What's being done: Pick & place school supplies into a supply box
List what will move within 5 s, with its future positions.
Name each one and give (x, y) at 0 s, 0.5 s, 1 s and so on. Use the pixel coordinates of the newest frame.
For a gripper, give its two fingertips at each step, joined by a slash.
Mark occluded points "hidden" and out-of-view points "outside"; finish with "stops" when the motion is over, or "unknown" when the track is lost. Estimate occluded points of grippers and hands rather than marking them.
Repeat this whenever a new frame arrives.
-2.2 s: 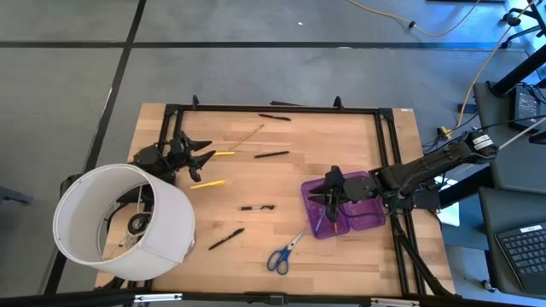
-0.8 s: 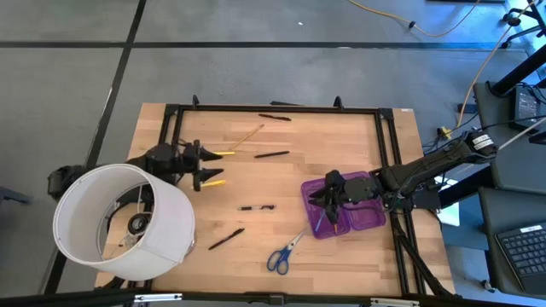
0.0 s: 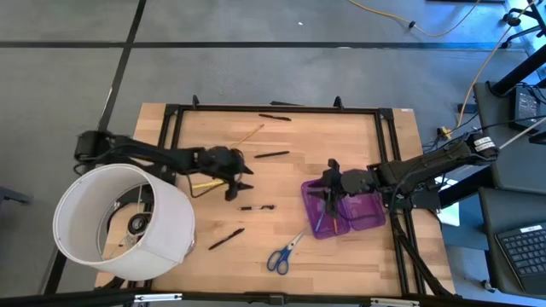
clear and black pen: (257, 207) (257, 207) (257, 207) (264, 206) (281, 202) (293, 201) (296, 200) (298, 198) stops
robot's left gripper: (254, 175)/(254, 188) (268, 195)/(266, 208) (265, 200)/(264, 211) (266, 208)/(266, 209) (285, 203)/(285, 204) (292, 200)/(292, 202) (295, 199)/(294, 201) (296, 197)/(296, 199) (297, 193)/(296, 195) stops
robot's right gripper: (307, 193)/(308, 187) (314, 193)/(315, 187) (314, 193)/(315, 187) (312, 192)/(313, 186) (304, 192)/(305, 186) (303, 202)/(301, 193) (301, 206)/(298, 186) (301, 205)/(297, 187) (296, 205)/(293, 190) (295, 200)/(294, 193) (295, 199)/(294, 194)

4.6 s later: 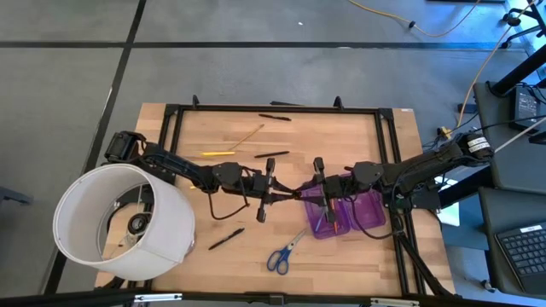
clear and black pen: (298, 194) (298, 194) (298, 193) (307, 196) (323, 205) (330, 210) (334, 213) stops
robot's left gripper: (297, 193)/(296, 195) (297, 192)/(296, 198) (286, 188)/(286, 197) (269, 203)/(269, 211) (250, 219)/(250, 225) (241, 227)/(241, 233) (235, 225)/(235, 231) (237, 223)/(237, 229) (237, 227)/(238, 233) stops
robot's right gripper: (295, 199)/(294, 193) (295, 199)/(294, 194) (295, 192)/(295, 188) (304, 194)/(305, 190) (319, 195)/(320, 192) (320, 196)/(323, 194) (321, 200)/(323, 197) stops

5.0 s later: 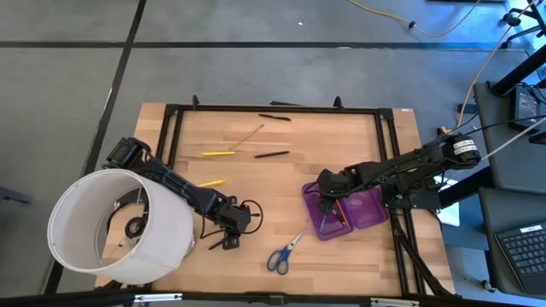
black pen: (226, 239) (227, 235) (229, 231) (240, 226) (266, 220) (292, 213) (303, 209) (302, 205) (304, 203) (317, 205) (324, 208)
robot's left gripper: (239, 225)/(239, 235) (238, 223)/(238, 229) (240, 225)/(240, 226) (265, 222)/(265, 224) (292, 217)/(291, 218) (303, 210)/(303, 212) (306, 204)/(305, 206) (307, 200)/(306, 201) (306, 196)/(305, 201) (281, 188)/(281, 194) (273, 186)/(273, 191)
robot's right gripper: (319, 202)/(324, 195) (319, 202)/(324, 195) (318, 200)/(323, 193) (306, 202)/(307, 193) (306, 215)/(304, 204) (300, 211)/(298, 200) (298, 210)/(296, 198) (297, 207)/(296, 204) (299, 207)/(299, 205) (311, 203)/(312, 201) (323, 201)/(324, 199)

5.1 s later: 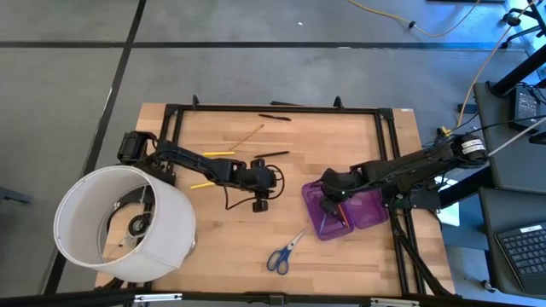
yellow marker: (207, 184) (207, 184) (207, 184) (207, 184) (207, 184) (207, 184) (207, 184) (207, 184) (207, 184) (208, 186) (223, 189)
robot's left gripper: (273, 186)/(273, 191) (273, 186)/(273, 191) (273, 186)/(273, 191) (263, 187)/(263, 192) (240, 186)/(241, 191) (234, 177)/(234, 182) (231, 182)/(234, 191) (225, 173)/(229, 181) (214, 178)/(218, 186) (217, 182)/(218, 186) (229, 184)/(229, 186)
robot's right gripper: (323, 201)/(324, 200) (324, 205)/(326, 203) (324, 205)/(326, 202) (324, 210)/(327, 206) (325, 213)/(328, 209) (325, 212)/(328, 209) (325, 212)/(328, 209) (325, 212)/(328, 209) (325, 212)/(328, 209) (323, 212)/(325, 208) (320, 206)/(322, 202)

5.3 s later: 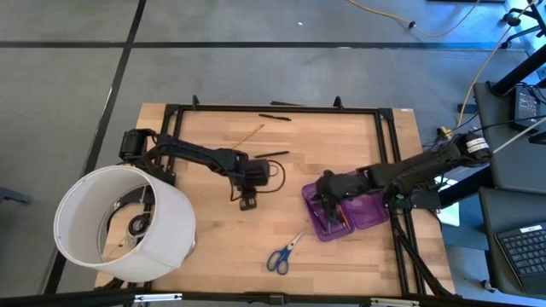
yellow marker: (243, 191) (291, 220) (306, 232) (311, 236) stops
robot's left gripper: (255, 194)/(255, 196) (289, 212)/(288, 214) (287, 219)/(287, 219) (288, 215)/(288, 216) (286, 206)/(286, 206) (284, 206)/(284, 206) (281, 206)/(281, 207) stops
robot's right gripper: (310, 207)/(310, 202) (309, 221)/(307, 215) (308, 219)/(306, 205) (312, 224)/(312, 211) (325, 233)/(329, 223) (336, 253)/(342, 246) (324, 261)/(331, 252) (318, 259)/(327, 249) (316, 257)/(324, 247) (313, 252)/(321, 244) (317, 249)/(318, 247)

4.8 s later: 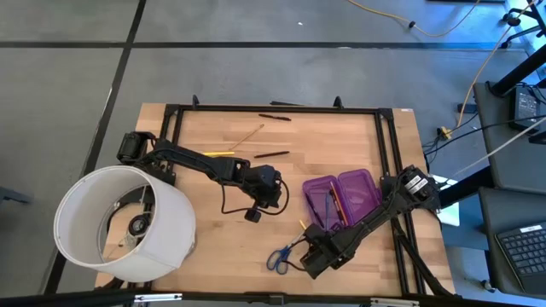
yellow marker: (311, 236) (308, 239) (317, 230) (335, 213) hidden hidden (328, 203) (327, 202) stops
robot's left gripper: (278, 207)/(278, 207) (275, 207)/(275, 207) (270, 209)/(269, 209) (269, 210)/(269, 211) (267, 211)/(267, 211) (267, 210)/(267, 211) (267, 210)/(267, 211) (267, 210)/(267, 210) (256, 210)/(256, 210) stops
robot's right gripper: (315, 250)/(319, 246) (314, 253)/(315, 250) (333, 237)/(335, 235) (347, 226)/(349, 225) (347, 224)/(349, 222) (350, 221)/(352, 219) (335, 215)/(337, 213) (332, 213)/(336, 211) (321, 206)/(325, 198) (294, 251)/(289, 242) (286, 264)/(279, 256)

